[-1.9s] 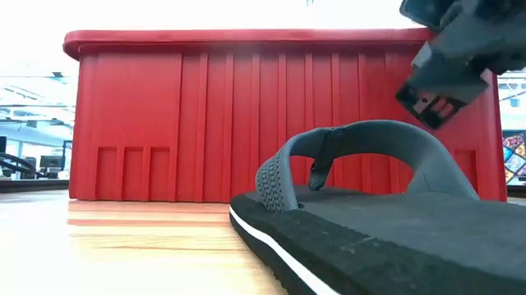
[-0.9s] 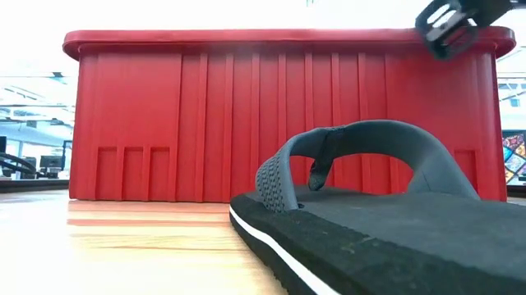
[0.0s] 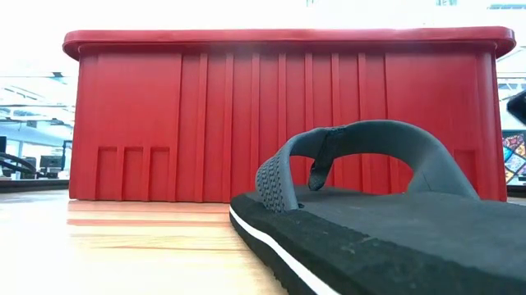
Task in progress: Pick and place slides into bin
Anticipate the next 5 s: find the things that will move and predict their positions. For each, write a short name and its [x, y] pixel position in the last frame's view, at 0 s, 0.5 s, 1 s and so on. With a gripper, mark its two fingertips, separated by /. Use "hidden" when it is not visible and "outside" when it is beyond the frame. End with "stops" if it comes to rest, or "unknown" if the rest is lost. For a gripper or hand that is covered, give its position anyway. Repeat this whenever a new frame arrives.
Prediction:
black flip-flop: [386, 215] [386, 215] [384, 215] [378, 215] [372, 215] [369, 215] [367, 216] [365, 217] [363, 218] [366, 220] [373, 221]
right gripper: outside outside [433, 137]/[422, 154] [421, 123]/[401, 146] [408, 110]/[380, 138] [385, 107]/[362, 131] [361, 103]/[345, 125] [359, 120]/[351, 138] [358, 138]/[357, 152] [369, 144]/[371, 160] [393, 139]/[392, 156]

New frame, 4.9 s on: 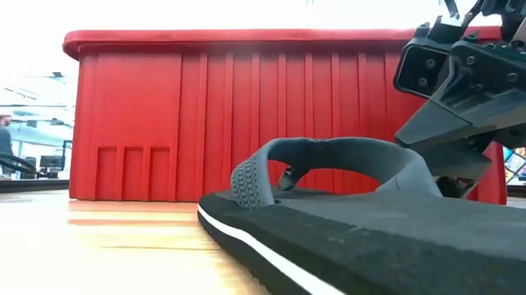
black flip-flop: [375, 221] [368, 221] [358, 220] [352, 218] [350, 217] [348, 217] [344, 217] [339, 220] [312, 209] [333, 145] [353, 80]
right gripper: [395, 138]/[394, 156] [382, 143]/[382, 159] [370, 157]/[372, 169] [361, 145]/[364, 163] [356, 124]/[356, 149] [348, 132]/[349, 152] [338, 147]/[342, 160] [328, 171]/[334, 182] [327, 161]/[334, 172] [332, 107]/[339, 117] [337, 53]/[344, 62]

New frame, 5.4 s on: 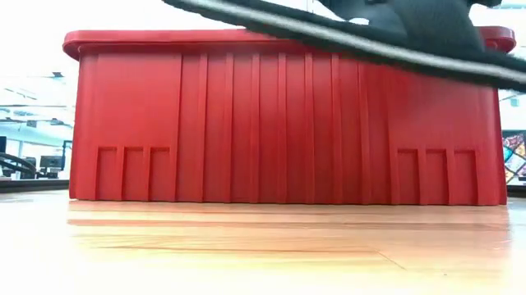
black flip-flop: [370, 29] hidden hidden hidden [311, 8] [296, 18] hidden hidden hidden hidden hidden
right gripper: [341, 10]/[348, 18] outside outside outside outside [307, 24]/[314, 30] [315, 56]/[323, 61] [311, 70]/[319, 75] [308, 79]/[316, 85] [304, 80]/[320, 88] [297, 78]/[326, 90]

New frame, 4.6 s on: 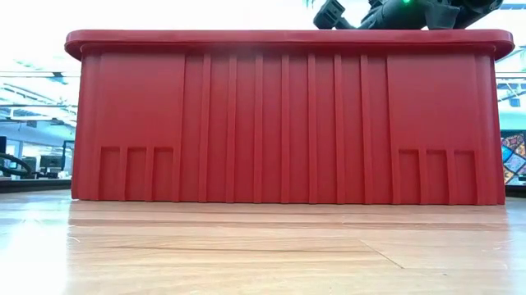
right gripper: [302, 80]/[321, 88] [296, 78]/[327, 90] [300, 86]/[330, 96] [311, 91]/[339, 99] [337, 90]/[366, 96] [337, 89]/[366, 96] [337, 91]/[366, 97] [331, 86]/[360, 93] [324, 81]/[353, 88] [321, 78]/[349, 85] outside

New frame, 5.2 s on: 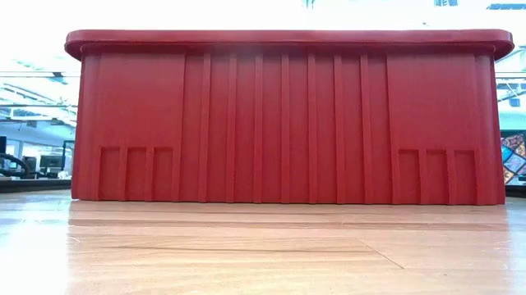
left gripper: outside outside outside outside outside outside [78, 5]/[64, 14] [48, 11]/[36, 22] outside outside outside

